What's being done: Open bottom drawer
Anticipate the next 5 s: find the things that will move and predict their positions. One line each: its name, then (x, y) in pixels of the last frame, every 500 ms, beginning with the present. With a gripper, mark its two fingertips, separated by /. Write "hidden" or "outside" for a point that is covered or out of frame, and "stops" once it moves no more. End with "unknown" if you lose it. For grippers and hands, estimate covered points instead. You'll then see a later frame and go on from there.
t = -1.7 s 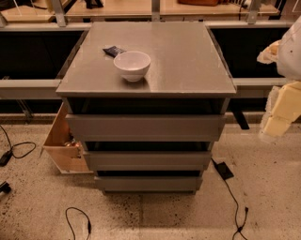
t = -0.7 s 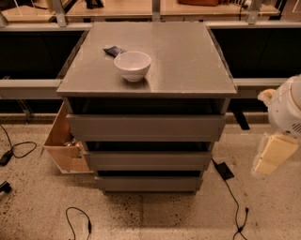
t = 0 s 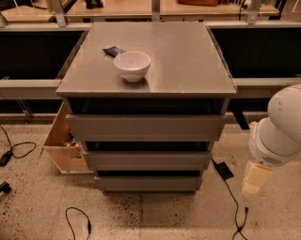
robot gripper: (251, 126)/(246, 193) (244, 131)/(239, 195) (229, 143)/(223, 199) (213, 153)/(206, 202) (211, 154)/(204, 202) (200, 159)/(197, 205) (191, 165)/(192, 208) (186, 170)/(188, 210) (185, 173)/(187, 213) (180, 178)/(182, 216) (177, 176)/(179, 211)

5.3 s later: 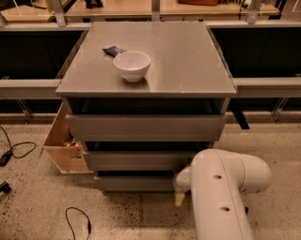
gray drawer: (148, 181) (148, 182) (148, 183) (148, 186) (148, 187) (148, 188) (148, 188) (149, 190) stops
robot gripper: (175, 173)/(177, 205) (174, 176)/(174, 200) (174, 181)/(173, 191) (174, 186)/(174, 196) (175, 188)/(175, 198) (175, 189)/(175, 199) (176, 190)/(175, 200) (177, 193)/(177, 203) (178, 195)/(178, 204) (179, 196)/(178, 206) (178, 197)/(178, 207)

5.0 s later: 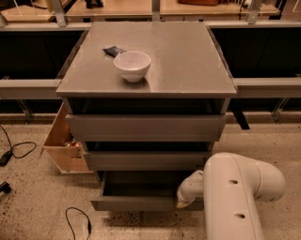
gray drawer: (148, 192) (148, 193) (148, 195) (148, 197) (149, 199) (149, 200) (149, 201) (149, 201) (149, 201) (149, 202) (149, 205)
robot gripper: (178, 197)/(178, 207) (179, 199)/(178, 209) (179, 201)/(179, 211) (181, 206)/(180, 217) (181, 209)/(182, 222) (181, 210)/(182, 224) (182, 210)/(183, 226) (183, 203)/(188, 236) (183, 200)/(189, 238) (183, 212)/(187, 238) (182, 219)/(186, 238)

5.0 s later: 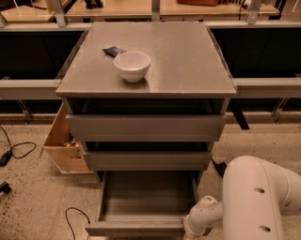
robot gripper: (182, 219)/(186, 238) (183, 224)/(186, 238) (184, 226)/(187, 238) (185, 228)/(187, 238) (185, 229)/(188, 238) (185, 230)/(188, 238) (185, 231)/(188, 238) (185, 231)/(188, 238) (185, 231)/(188, 238) (190, 218)/(198, 238) (193, 205)/(203, 238)

